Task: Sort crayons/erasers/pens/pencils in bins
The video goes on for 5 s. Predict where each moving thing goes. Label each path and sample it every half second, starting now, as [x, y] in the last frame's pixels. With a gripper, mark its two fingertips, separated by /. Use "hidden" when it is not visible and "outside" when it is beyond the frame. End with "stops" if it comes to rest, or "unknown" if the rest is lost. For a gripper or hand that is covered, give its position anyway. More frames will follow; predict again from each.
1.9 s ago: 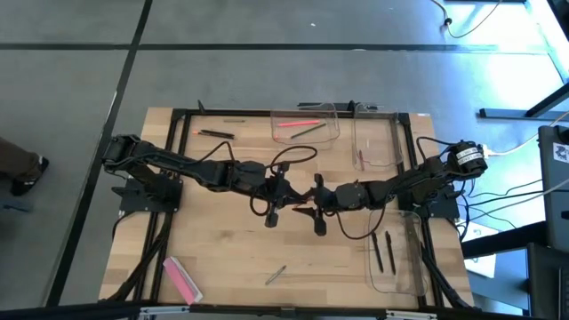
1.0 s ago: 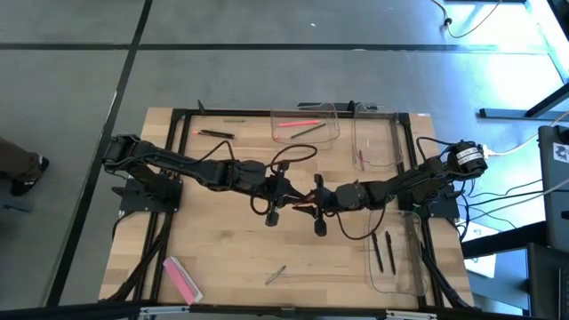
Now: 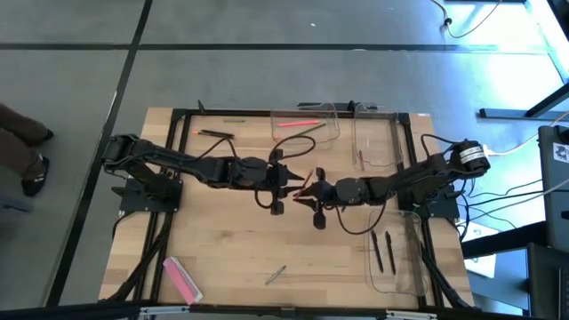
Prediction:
red pencil: [303, 187] hidden hidden hidden hidden hidden hidden [303, 134] stops
robot's left gripper: [304, 180]/[304, 186] [300, 178]/[300, 184] [288, 174]/[288, 180] [277, 153]/[279, 159] [273, 141]/[275, 147] [270, 136]/[273, 141] [271, 136]/[273, 141] [271, 136]/[273, 141] [270, 136]/[273, 141] [269, 136]/[272, 142] [260, 129]/[263, 133]
robot's right gripper: [293, 200]/[293, 197] [292, 190]/[293, 187] [290, 176]/[291, 173] [303, 136]/[305, 133] [305, 132]/[307, 129] [319, 133]/[319, 131] [317, 133]/[318, 131] [318, 139]/[318, 137] [317, 139]/[318, 137] [316, 139]/[318, 134] [315, 129]/[317, 124]

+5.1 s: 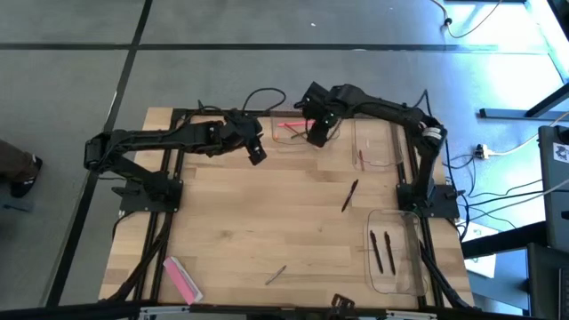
robot's left gripper: [259, 129]/[262, 134] [257, 132]/[260, 137] [260, 136]/[262, 141] [266, 145]/[267, 150] [271, 164]/[270, 170] stops
robot's right gripper: [317, 131]/[319, 126] [334, 152]/[338, 147] [340, 177]/[345, 174] [340, 177]/[346, 175] [340, 183]/[347, 184] [348, 194]/[354, 195] [349, 188]/[355, 188] [351, 191]/[357, 191] [353, 189]/[359, 190] [347, 194]/[352, 194] [342, 198]/[346, 198]

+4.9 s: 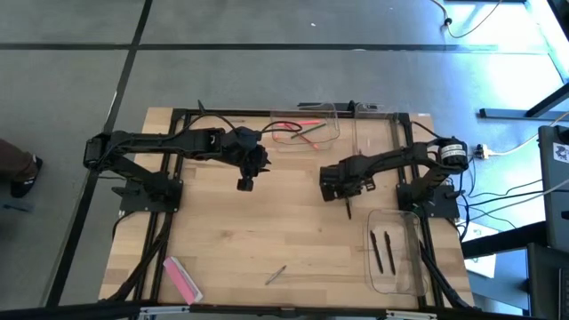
black pen: [348, 202] [348, 203] [348, 203] [346, 202] [349, 207] [362, 223] [376, 239] [380, 246] [382, 251] stops
robot's left gripper: [270, 164]/[269, 170] [270, 164]/[269, 170] [270, 164]/[269, 170] [270, 164]/[269, 170] [270, 164]/[269, 170] [271, 164]/[270, 170] [273, 163]/[272, 169] [274, 173]/[272, 179] [273, 188]/[270, 194] stops
robot's right gripper: [343, 198]/[346, 197] [342, 199]/[345, 198] [342, 198]/[344, 197] [339, 198]/[341, 196] [337, 195]/[339, 193] [344, 204]/[346, 203] [364, 230]/[366, 229] [386, 239]/[389, 239] [382, 245]/[385, 244] stops

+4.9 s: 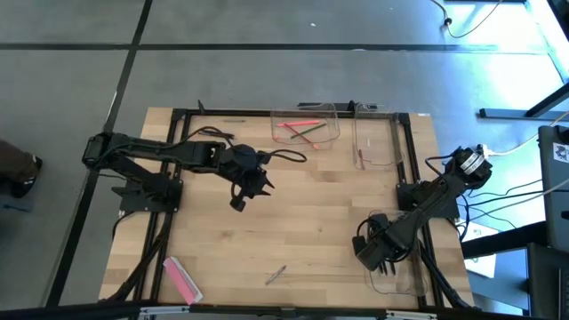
robot's left gripper: [273, 188]/[270, 194] [273, 185]/[271, 191] [263, 165]/[263, 171] [246, 130]/[249, 134] [223, 112]/[226, 115] [223, 116]/[226, 120] [224, 129]/[226, 133] [229, 130]/[230, 134] stops
robot's right gripper: [378, 246]/[381, 245] [376, 246]/[383, 245] [377, 239]/[385, 238] [356, 221]/[362, 218] [339, 198]/[345, 192] [327, 178]/[333, 172] [321, 176]/[326, 169] [316, 175]/[321, 169] stops

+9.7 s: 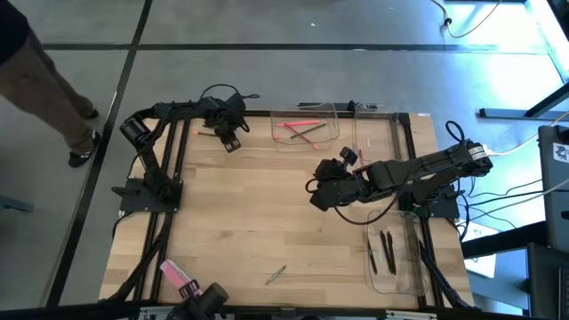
black pencil with red eraser: [213, 135] [213, 135] [213, 135] [213, 135] [212, 133] [212, 139] [211, 144] [211, 148] [211, 148] [211, 148] [217, 150]
robot's left gripper: [226, 135]/[228, 139] [227, 135]/[229, 139] [226, 135]/[230, 138] [230, 135]/[232, 139] [232, 136]/[234, 140] [231, 136]/[232, 140] [230, 138]/[231, 142] [229, 138]/[231, 142] [229, 140]/[231, 143] [230, 142]/[231, 142] [237, 143]/[237, 143]

